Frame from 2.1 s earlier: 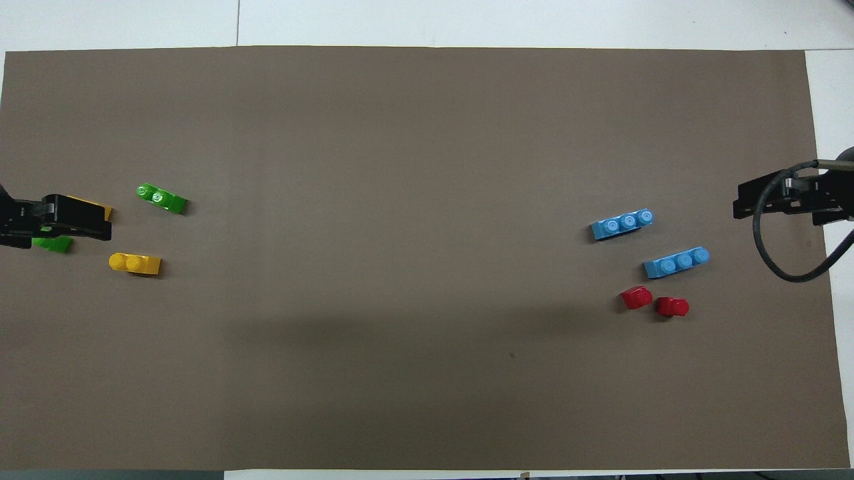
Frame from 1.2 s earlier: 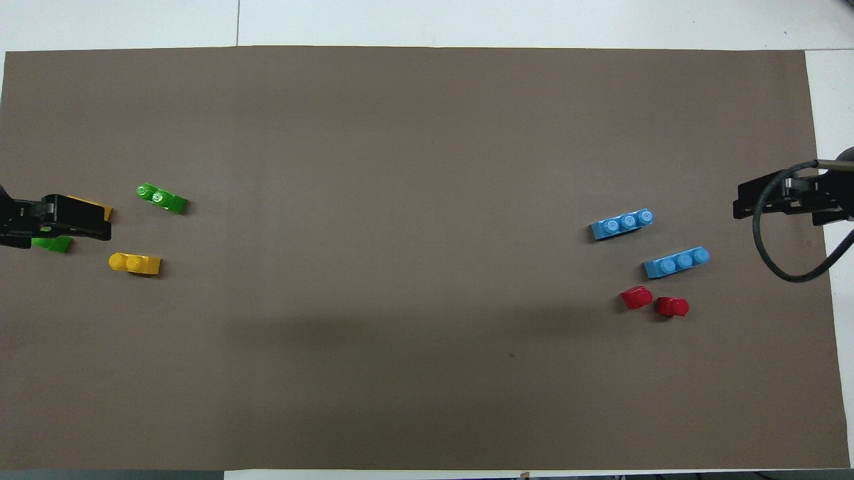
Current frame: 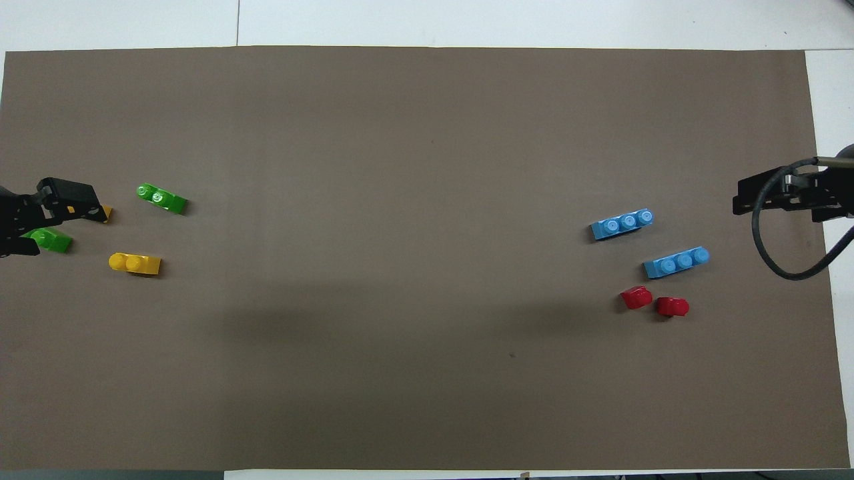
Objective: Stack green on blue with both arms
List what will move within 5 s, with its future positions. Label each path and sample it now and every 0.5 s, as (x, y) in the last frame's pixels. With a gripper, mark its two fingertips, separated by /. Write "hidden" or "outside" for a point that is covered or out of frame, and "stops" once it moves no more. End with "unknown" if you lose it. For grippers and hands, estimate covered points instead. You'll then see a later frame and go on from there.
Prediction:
robot's left gripper: (95, 211)/(33, 244) (109, 188)/(65, 230) (115, 179)/(82, 224) (128, 173)/(106, 221) (142, 162)/(125, 208) (153, 165)/(136, 209) (155, 164)/(139, 207) (157, 169)/(144, 205) (154, 179)/(148, 195) (148, 175)/(141, 191) (143, 179)/(136, 196)
robot's right gripper: (813, 213)/(739, 204) (803, 202)/(731, 184) (756, 198)/(704, 160) (727, 192)/(687, 148) (699, 198)/(674, 149) (684, 211)/(664, 162) (673, 219)/(654, 171) (675, 229)/(658, 182) (669, 234)/(652, 187) (664, 240)/(647, 194) (659, 245)/(643, 200)

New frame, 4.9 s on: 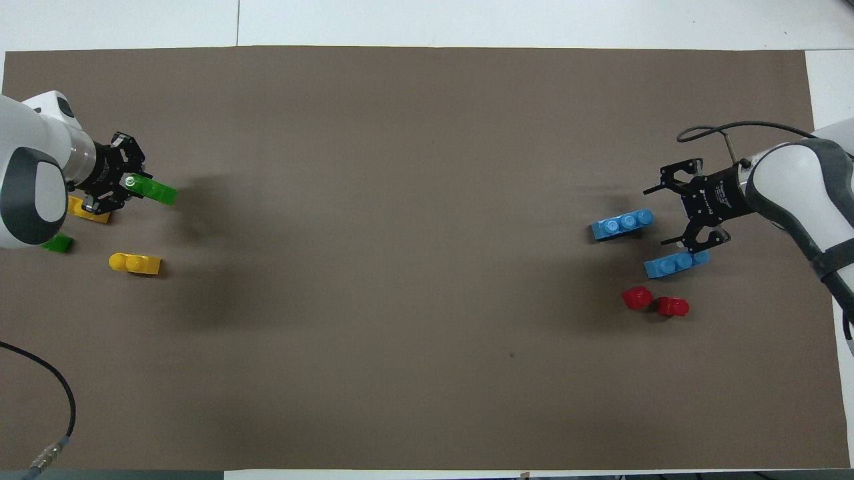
green brick: (149, 188) (168, 192) (191, 194) (203, 195) (208, 195) (211, 195) (230, 196) (263, 202) (299, 211) (338, 228) (371, 232)
long blue brick: (622, 224) (622, 224) (623, 227) (624, 230) (610, 200) (506, 186) (423, 200) (393, 211) (392, 227) (402, 233) (403, 233)
robot's left gripper: (141, 178)/(133, 195) (161, 179)/(155, 198) (181, 181)/(175, 201) (198, 182)/(192, 202) (198, 182)/(193, 202) (198, 182)/(194, 203) (216, 184)/(215, 205) (248, 190)/(247, 211) (294, 202)/(294, 222) (341, 223)/(341, 243) (363, 222)/(364, 241)
robot's right gripper: (660, 243)/(644, 198) (657, 248)/(641, 203) (650, 243)/(638, 206) (640, 233)/(635, 217) (633, 202)/(629, 184) (525, 196)/(523, 178) (433, 212)/(434, 193) (413, 226)/(416, 208) (418, 240)/(418, 223) stops

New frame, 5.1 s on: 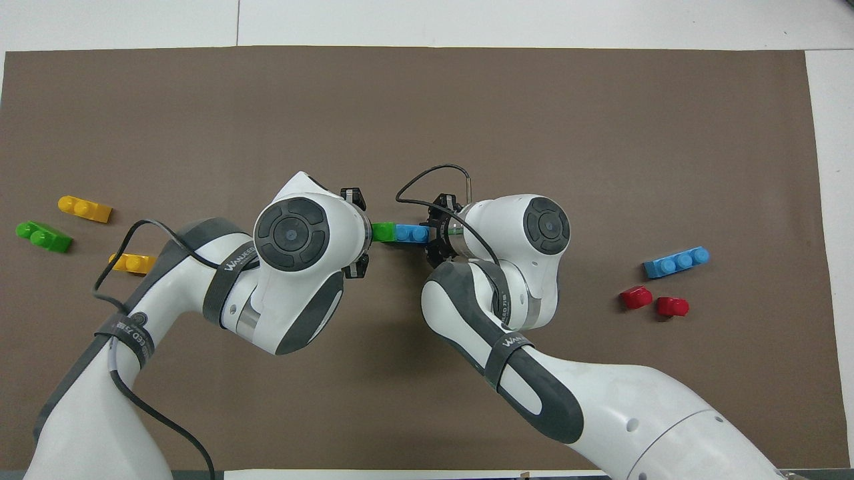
green brick: (375, 232) (384, 226) (388, 227) stops
robot's left gripper: (363, 221)/(364, 240) (373, 216)/(374, 234) (381, 221)/(381, 239) (380, 221)/(381, 239) (381, 220)/(381, 239) (367, 196)/(365, 246) (342, 185)/(342, 237) (300, 174)/(294, 225) (257, 177)/(237, 224) (204, 182)/(158, 216) (166, 189)/(103, 205)
robot's right gripper: (424, 242)/(424, 225) (425, 241)/(425, 224) (425, 242)/(425, 225) (424, 242)/(425, 225) (426, 249)/(428, 216) (441, 246)/(444, 204) (502, 233)/(499, 189) (608, 230)/(583, 182) (712, 230)/(660, 195) (786, 233)/(716, 222) (805, 231)/(733, 224)

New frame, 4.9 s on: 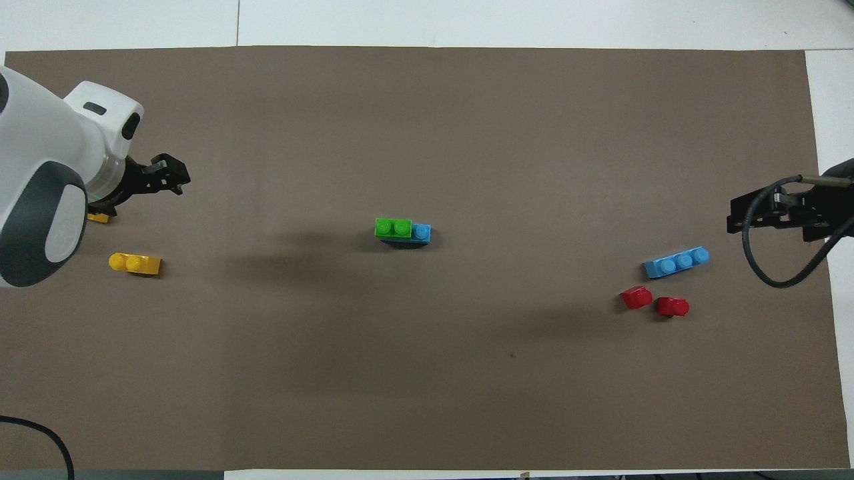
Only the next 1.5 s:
robot's left gripper: (177, 186)/(118, 209) (148, 196)/(79, 206) (136, 209)/(63, 214) (119, 205)/(47, 214)

